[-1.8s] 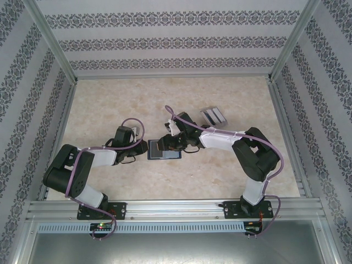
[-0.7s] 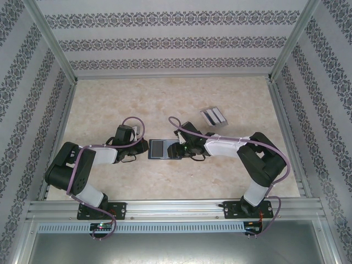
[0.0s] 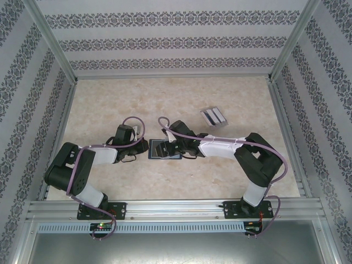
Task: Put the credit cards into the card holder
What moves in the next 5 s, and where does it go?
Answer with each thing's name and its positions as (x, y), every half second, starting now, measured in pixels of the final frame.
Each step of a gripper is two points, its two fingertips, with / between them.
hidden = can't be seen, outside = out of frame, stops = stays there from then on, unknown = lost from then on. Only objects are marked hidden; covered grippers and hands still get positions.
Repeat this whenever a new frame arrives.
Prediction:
clear card rack: (214, 118) (214, 118) (214, 119) (214, 119) (215, 119) (215, 119) (221, 117) (227, 116) stops
robot's left gripper: (148, 145)/(148, 145) (138, 140)/(142, 140) (130, 136)/(137, 136) (129, 140)/(137, 140) (130, 141)/(137, 141) (131, 142)/(138, 142) (136, 141)/(142, 141) (139, 141)/(146, 141) stops
robot's right gripper: (158, 152)/(165, 150) (156, 146)/(165, 143) (196, 105)/(210, 106) (210, 116)/(224, 113) (211, 118)/(224, 114) (213, 117)/(225, 115) (219, 115)/(230, 112) (226, 114)/(235, 111) (224, 115)/(232, 112) (226, 115)/(232, 114) (227, 114)/(235, 111)

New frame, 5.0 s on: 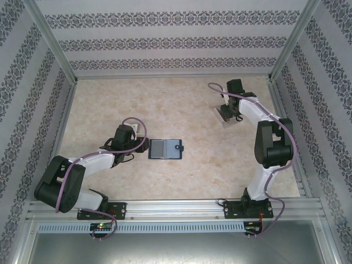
robot's right gripper: (227, 114)/(235, 111) (227, 113)/(234, 111) (227, 114)/(235, 111) (228, 112)/(236, 109) (230, 111)/(231, 110) (228, 112)/(228, 112) (227, 108)/(228, 108) (229, 107)/(230, 107) (236, 106)/(236, 106) (231, 112)/(232, 112) (231, 112)/(231, 112)

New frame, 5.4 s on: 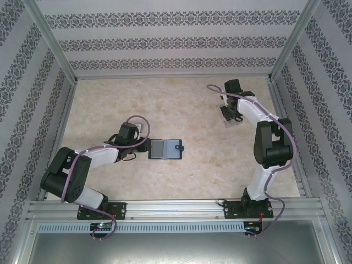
clear card rack: (230, 116) (230, 116) (230, 116) (234, 115) (235, 114) (236, 114) (237, 114) (238, 114) (240, 113) (241, 112) hidden
robot's right gripper: (229, 116)/(235, 114) (226, 115)/(233, 113) (228, 115)/(236, 113) (233, 114)/(241, 111) (234, 111)/(243, 109) (236, 111)/(243, 109) (237, 109)/(242, 107) (238, 109)/(242, 107) (240, 109)/(241, 108) (238, 109)/(239, 109) (237, 107)/(237, 107)

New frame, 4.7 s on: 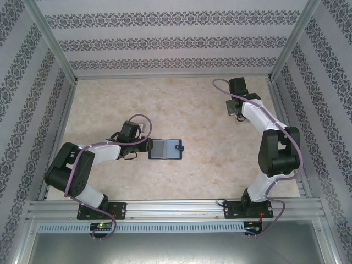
red credit card: hidden hidden (180, 139) (174, 149) (173, 148) (173, 148) (172, 148) (173, 148) (173, 148) (171, 146) (168, 144)
robot's left gripper: (145, 144)/(151, 144) (146, 143)/(153, 143) (148, 146)/(154, 146) (149, 148)/(154, 148) stops
robot's right gripper: (239, 107)/(240, 107) (226, 108)/(227, 108) (185, 139)/(185, 139) (178, 148)/(178, 148) (175, 148)/(175, 148) (177, 146)/(177, 146) (176, 147)/(176, 147) (178, 148)/(178, 148) (177, 148)/(178, 148) (174, 146)/(175, 146) (172, 145)/(172, 145)

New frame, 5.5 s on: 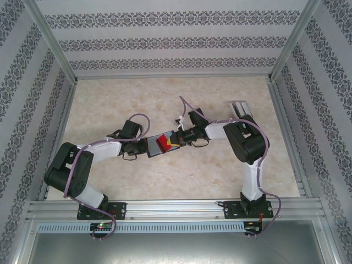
red credit card: (164, 144) (167, 142) (167, 142) (164, 142) (161, 142) (160, 141) (158, 142) (157, 143) stops
robot's right gripper: (168, 144)/(168, 144) (171, 142)/(171, 142) (170, 143)/(170, 143) (168, 141)/(168, 141) (166, 142)/(166, 142) (165, 140)/(165, 140) (162, 143)/(164, 144) (161, 144)/(161, 144) (161, 144)/(164, 145) (159, 148)/(159, 148) (161, 145)/(166, 145)

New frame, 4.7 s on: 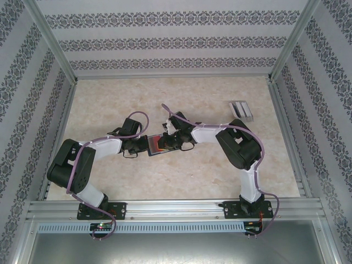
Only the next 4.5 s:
blue card holder: (164, 144) (164, 144) (163, 144) (160, 144) (160, 144) (160, 144) (160, 143) (158, 143) (155, 142) (155, 142)
red credit card: (156, 144) (156, 144) (155, 144) (154, 145) (153, 144) (153, 144) (152, 144) (151, 143) (147, 143) (147, 143)
robot's left gripper: (147, 147)/(148, 147) (147, 147)/(147, 147) (147, 147)/(147, 147) (143, 149)/(145, 149) (143, 150)/(145, 149) (142, 150)/(144, 149) (143, 149)/(145, 149) (145, 149)/(146, 149) (140, 148)/(141, 147) (136, 145)/(138, 143)
robot's right gripper: (158, 147)/(160, 148) (162, 146)/(166, 146) (159, 147)/(162, 147) (166, 145)/(174, 144) (162, 149)/(169, 148) (157, 146)/(165, 144) (160, 147)/(169, 145) (151, 148)/(159, 146) (136, 151)/(143, 149) (154, 128)/(163, 126)

